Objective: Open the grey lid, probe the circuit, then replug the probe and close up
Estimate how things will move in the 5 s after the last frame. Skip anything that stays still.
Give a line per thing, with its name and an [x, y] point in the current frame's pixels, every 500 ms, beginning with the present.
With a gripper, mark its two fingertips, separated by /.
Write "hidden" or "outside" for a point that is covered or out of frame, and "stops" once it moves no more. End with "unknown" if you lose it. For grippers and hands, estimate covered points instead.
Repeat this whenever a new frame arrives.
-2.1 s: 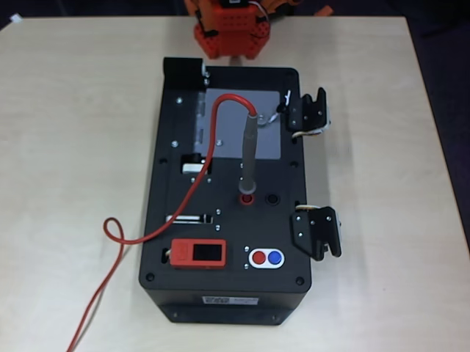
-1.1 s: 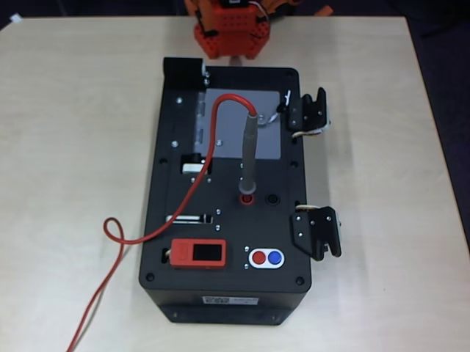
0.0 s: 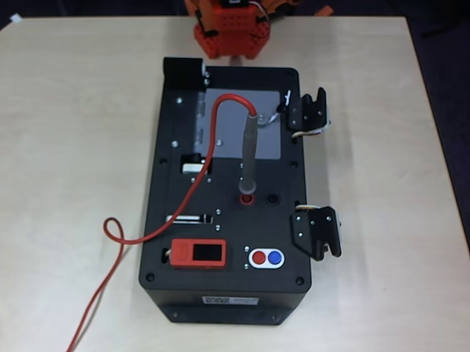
red robot gripper: outside outside outside outside outside outside outside outside [271, 105]/[282, 90] [274, 112]/[283, 93] [280, 119]/[291, 100]

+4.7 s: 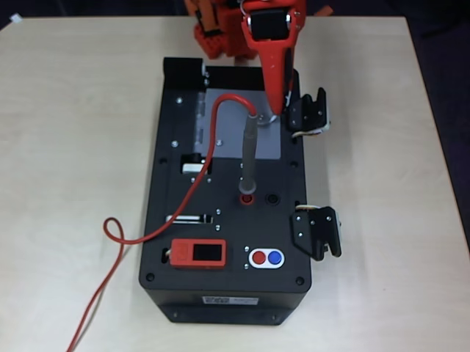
grey hinged lid: [241, 124] [241, 124] [241, 123] [241, 123] [241, 123] [241, 124] [241, 124] [241, 124] [241, 124] [241, 123] [232, 111]
red robot gripper: [277, 115]/[286, 97] [283, 122]/[294, 103] [282, 116]/[290, 103] [281, 111]/[287, 103] [276, 106]/[282, 101] [269, 101]/[275, 97] [272, 108]/[278, 99] [274, 115]/[281, 100] [279, 121]/[286, 103] [275, 114]/[281, 108] [256, 87]/[262, 83]

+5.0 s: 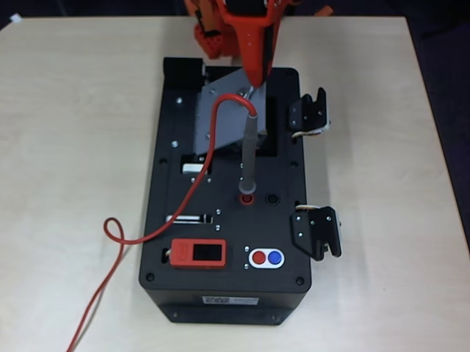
grey hinged lid: [232, 111] [212, 108] [193, 104] [175, 101] [168, 98] stops
red robot gripper: [256, 87]/[262, 83] [214, 88]/[221, 85] [171, 88]/[180, 88] [129, 89]/[144, 91] [92, 89]/[129, 93] [93, 82]/[134, 88] [198, 92]/[256, 90] [234, 131]/[292, 127] [242, 164]/[295, 164] [235, 171]/[285, 170] [227, 181]/[274, 180]

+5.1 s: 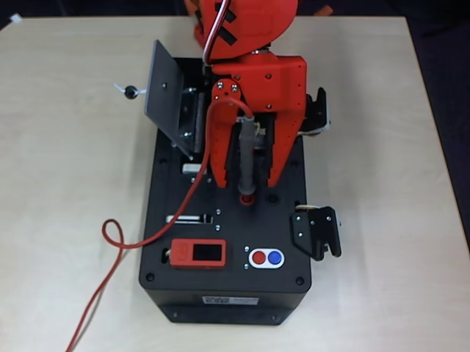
grey probe with red cable: [247, 158] [255, 156] [253, 152] [250, 151] [248, 157] [243, 148] [247, 122] [253, 92] [259, 63] [241, 62] [234, 61]
red robot gripper: [222, 187]/[270, 187] [238, 194]/[275, 191] [242, 190]/[262, 188] [239, 188]/[260, 186] [239, 192]/[258, 190] [233, 182]/[252, 180] [237, 158]/[256, 155] [243, 130]/[261, 128] [248, 103]/[267, 100] [230, 101]/[247, 99] [223, 100]/[241, 98]

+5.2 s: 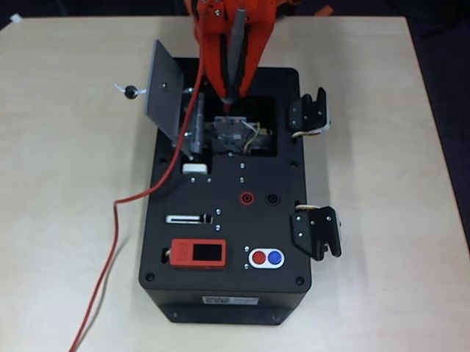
grey probe with red cable: [233, 60] [230, 61] [230, 63] [227, 61] [228, 63] [227, 66] [227, 71] [227, 73] [226, 73] [225, 69] [228, 65]
red robot gripper: [222, 99]/[240, 97] [220, 99]/[238, 97] [219, 100]/[236, 99] [215, 98]/[233, 97] [216, 100]/[234, 98] [216, 104]/[233, 103] [215, 109]/[232, 108] [215, 112]/[232, 111] [215, 112]/[232, 111] [214, 109]/[232, 108] [216, 107]/[235, 106]

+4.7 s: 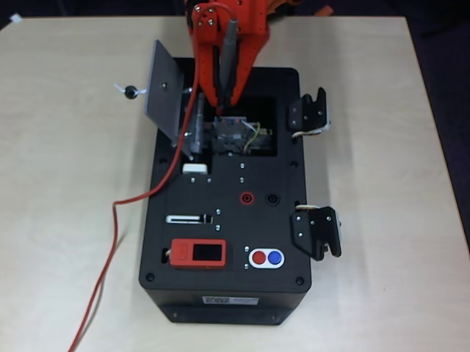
grey probe with red cable: [225, 67] [229, 63] [235, 66] [252, 92] [268, 119] [276, 134] [283, 146] [281, 150] [281, 153] [286, 156] [279, 158]
red robot gripper: [214, 106]/[232, 106] [218, 107]/[237, 106] [224, 113]/[244, 113] [240, 142]/[261, 141] [257, 170]/[278, 169] [266, 183]/[286, 180] [272, 191]/[293, 188] [271, 191]/[291, 188] [270, 195]/[289, 191] [274, 199]/[294, 195] [253, 205]/[305, 197]

